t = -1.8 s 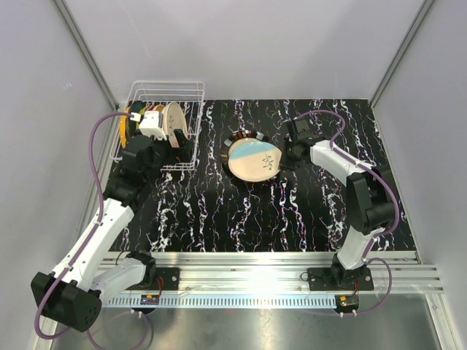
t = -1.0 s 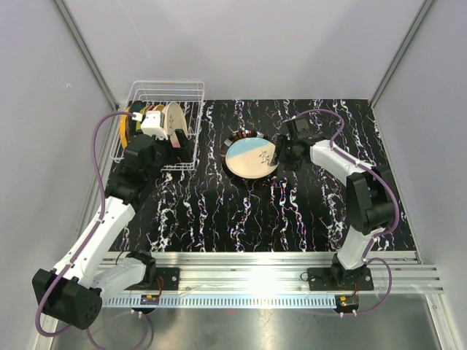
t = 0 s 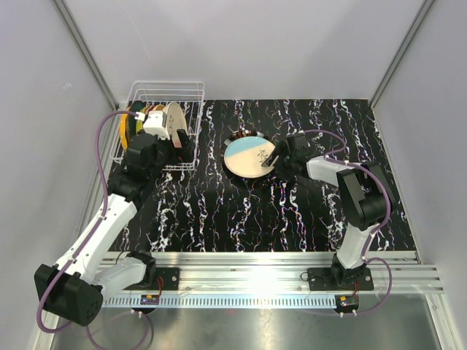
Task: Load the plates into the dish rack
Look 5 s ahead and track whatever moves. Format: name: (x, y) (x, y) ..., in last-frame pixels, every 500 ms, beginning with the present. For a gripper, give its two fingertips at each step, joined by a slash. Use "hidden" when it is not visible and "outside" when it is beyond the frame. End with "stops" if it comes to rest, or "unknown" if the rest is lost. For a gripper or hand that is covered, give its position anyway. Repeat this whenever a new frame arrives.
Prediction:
blue and cream plate: (250, 157) (251, 157) (254, 158) (261, 159) (273, 158) (286, 158) (305, 174) (304, 187) stops
robot's left gripper: (169, 143)/(194, 143) (169, 143)/(195, 144) (169, 143)/(195, 143) (170, 144)/(195, 144) (171, 144)/(196, 144) (183, 149)/(207, 149) (206, 174)/(226, 169) (214, 188)/(231, 179) (222, 181)/(235, 167) (224, 169)/(233, 154) (229, 163)/(234, 154)
robot's right gripper: (264, 165)/(276, 174) (266, 164)/(270, 168) (269, 167)/(272, 170) (276, 166)/(278, 169) (283, 162)/(285, 165) (300, 162)/(301, 164) (318, 181)/(320, 183) (317, 194)/(319, 197) stops

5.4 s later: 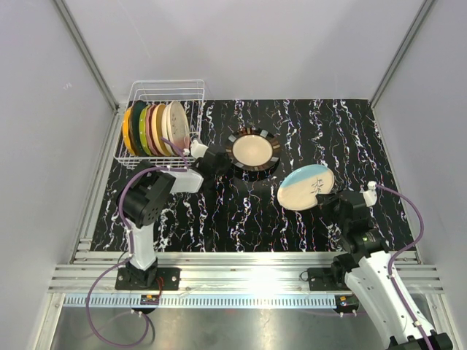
blue and cream plate: (306, 187) (306, 188) (304, 188) (296, 185) (284, 179) (281, 177) (280, 177) stops
cream plate with dark striped rim: (252, 149) (250, 156) (243, 168) (221, 172) (206, 177) (198, 179) (195, 170) (193, 150) (186, 133) (183, 129) (184, 129)
robot's left gripper: (231, 160)/(231, 160) (229, 167)/(229, 167) (221, 176)/(221, 176) (201, 173)/(201, 173) (185, 171)/(185, 171) (181, 169)/(181, 169) (183, 153)/(183, 153) (183, 123)/(183, 123) (175, 111)/(175, 111) (171, 104)/(171, 104) (173, 104)/(173, 104)
robot's right gripper: (319, 196)/(320, 198) (319, 197)/(321, 199) (317, 198)/(319, 200) (312, 197)/(313, 198) (298, 190)/(300, 192) (296, 189)/(297, 191) stops

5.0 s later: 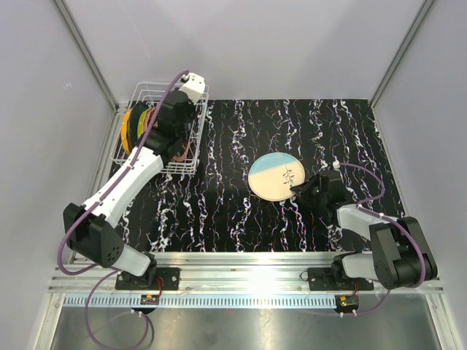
blue and cream plate: (277, 176) (276, 176) (275, 176) (275, 176) (275, 177) (275, 178) (276, 178) (273, 181) (270, 184) (265, 186) (264, 182)
robot's left gripper: (173, 103)/(173, 103) (175, 106)/(175, 106) (179, 112)/(179, 112) (182, 116)/(182, 116) (181, 120)/(182, 120) (175, 126)/(183, 129) (164, 114)/(186, 118) (207, 179)/(224, 180) (233, 207)/(249, 204) (242, 208)/(257, 198) (248, 199)/(262, 188)
robot's right gripper: (293, 190)/(294, 191) (293, 190)/(294, 191) (292, 190)/(294, 191) (292, 190)/(294, 192) (292, 191)/(293, 193) (292, 192)/(293, 194) (292, 192)/(294, 193) (290, 195)/(290, 196) (288, 193)/(288, 195) (281, 197)/(282, 199) (279, 197)/(279, 198)

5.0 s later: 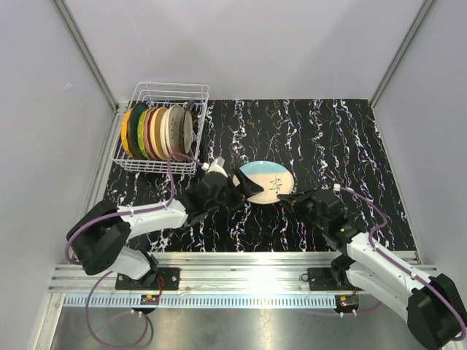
blue and cream plate: (263, 182) (264, 173) (263, 163) (260, 156) (243, 166) (225, 166) (210, 149) (204, 135) (203, 131) (195, 132) (193, 132)
robot's left gripper: (248, 199)/(262, 188) (246, 186)/(254, 181) (245, 163)/(250, 160) (246, 159)/(249, 158) (233, 155)/(236, 155) (217, 156)/(221, 156) (210, 125)/(213, 127) (199, 110)/(202, 111) (197, 108)/(200, 109) (192, 115)/(195, 116) (191, 116)/(194, 117)
robot's right gripper: (279, 197)/(279, 198) (276, 193)/(276, 194) (269, 182)/(269, 184) (268, 181)/(269, 182) (253, 176)/(256, 187) (253, 175)/(256, 186) (255, 181)/(260, 191) (256, 181)/(263, 191) stops

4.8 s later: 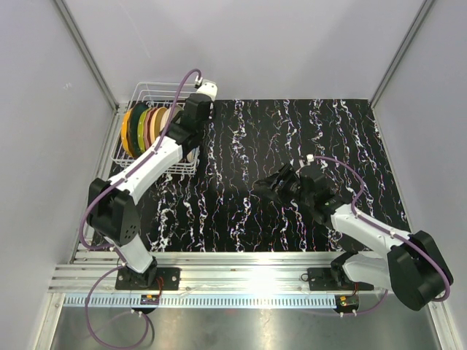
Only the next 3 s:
robot's left gripper: (191, 115)/(194, 116) (189, 118)/(194, 120) (181, 116)/(194, 119) (157, 110)/(181, 111) (133, 160)/(161, 158) (128, 173)/(157, 169) (122, 176)/(151, 170)
robot's right gripper: (257, 183)/(264, 192) (256, 184)/(263, 194) (256, 185)/(263, 195) (258, 188)/(267, 197) (278, 170)/(296, 176) (298, 171)/(318, 178) (308, 171)/(329, 179)

